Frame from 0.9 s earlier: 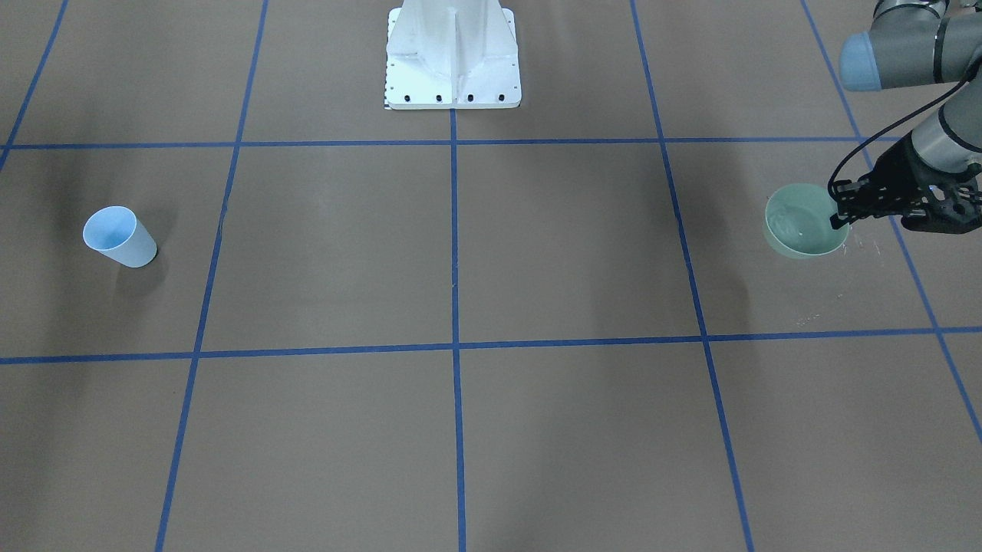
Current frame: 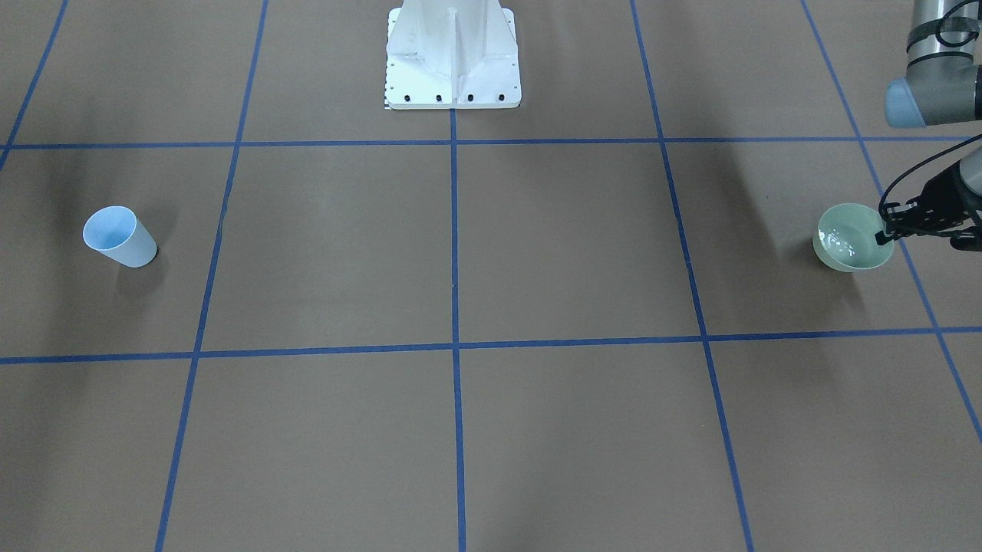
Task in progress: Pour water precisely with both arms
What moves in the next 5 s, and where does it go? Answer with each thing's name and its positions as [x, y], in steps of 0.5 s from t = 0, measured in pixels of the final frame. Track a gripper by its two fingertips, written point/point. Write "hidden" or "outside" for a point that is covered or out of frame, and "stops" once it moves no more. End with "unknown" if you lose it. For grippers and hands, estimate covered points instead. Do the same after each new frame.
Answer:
pale green bowl: [853, 238] [861, 240] [870, 243] stops
robot's left gripper: [887, 243]/[886, 243] [913, 244]/[895, 243] [955, 250]/[905, 246] outside/[954, 277] outside outside outside outside outside stops

